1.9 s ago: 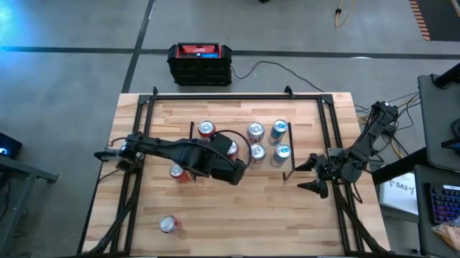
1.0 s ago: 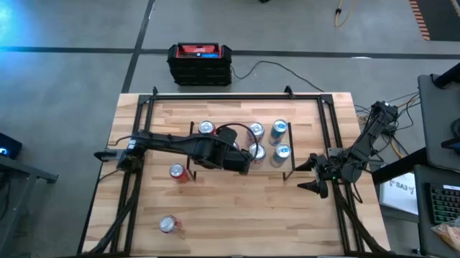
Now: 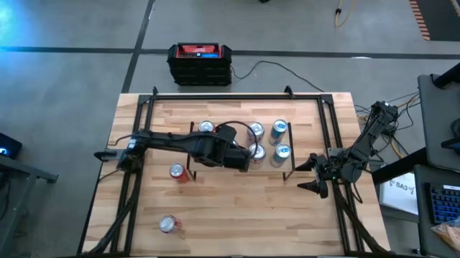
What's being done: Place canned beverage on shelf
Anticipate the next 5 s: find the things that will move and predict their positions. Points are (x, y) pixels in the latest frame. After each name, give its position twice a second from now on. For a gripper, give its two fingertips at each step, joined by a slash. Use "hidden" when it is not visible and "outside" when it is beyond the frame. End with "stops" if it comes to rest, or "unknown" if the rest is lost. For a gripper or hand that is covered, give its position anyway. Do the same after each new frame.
red and silver soda can: (231, 150) hidden hidden hidden hidden hidden hidden hidden (231, 135) stops
robot's left gripper: (223, 140)/(238, 146) (223, 135)/(239, 140) (225, 130)/(240, 135) (225, 126)/(240, 132) (227, 125)/(242, 131) (226, 124)/(241, 130) (225, 125)/(240, 131) (224, 124)/(241, 131) (221, 126)/(240, 133) (220, 141)/(238, 147) (218, 160)/(236, 167)

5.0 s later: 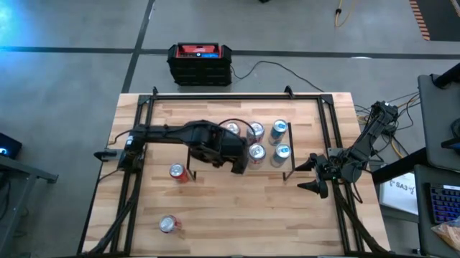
robot's left gripper: (218, 160)/(236, 167) (195, 174)/(213, 181) (167, 186)/(184, 190) (163, 178)/(179, 181) (163, 169)/(177, 172) (167, 169)/(182, 174) (167, 166)/(185, 174) (167, 169)/(184, 176) (168, 167)/(186, 174) (169, 166)/(186, 173) (173, 167)/(186, 171)

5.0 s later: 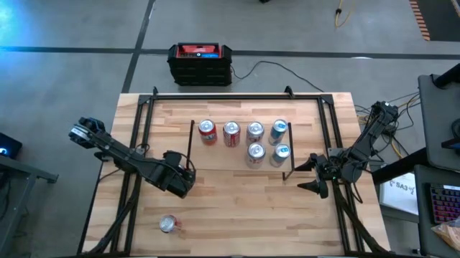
robot's left gripper: (173, 167)/(186, 171) (169, 169)/(183, 171) (162, 177)/(177, 176) (163, 181)/(177, 178) (162, 185)/(179, 182) (161, 186)/(181, 187) (163, 180)/(180, 186) (164, 181)/(179, 186) (162, 181)/(177, 181) (162, 180)/(180, 184) (160, 185)/(179, 188)

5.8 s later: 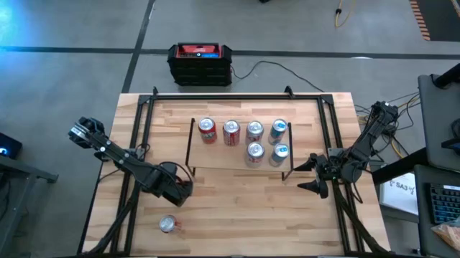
robot's left gripper: (167, 187)/(186, 189) (173, 193)/(191, 193) (171, 187)/(189, 189) (173, 189)/(192, 191) (173, 191)/(191, 190) (176, 190)/(190, 189) (183, 191)/(186, 191) (183, 193)/(188, 193) (181, 190)/(195, 192) (180, 184)/(197, 185) (179, 181)/(196, 181)

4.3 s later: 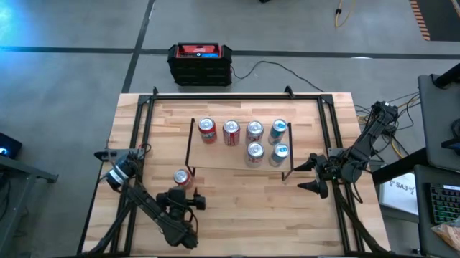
robot's left gripper: (180, 186)/(197, 187) (179, 182)/(197, 182) (178, 180)/(196, 180) (176, 181)/(193, 180) (177, 178)/(195, 178) (181, 179)/(192, 179) (182, 184)/(191, 184) (179, 181)/(197, 184) (180, 177)/(199, 179) (178, 177)/(196, 178) (170, 178)/(189, 176)

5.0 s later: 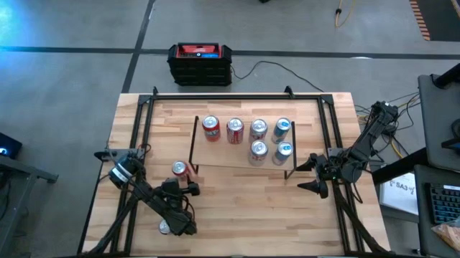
red soda can: (181, 171) (181, 171) (180, 171) (180, 171) (180, 173) (181, 179) (183, 183) (189, 181) (201, 170) (206, 159) (207, 154)
robot's left gripper: (170, 178)/(189, 176) (173, 176)/(191, 175) (172, 172)/(190, 171) (173, 168)/(190, 168) (175, 168)/(188, 168) (176, 178)/(189, 177) (178, 183)/(193, 182) (187, 181)/(200, 181) (197, 164)/(211, 169) (202, 152)/(216, 159) (202, 147)/(216, 151)

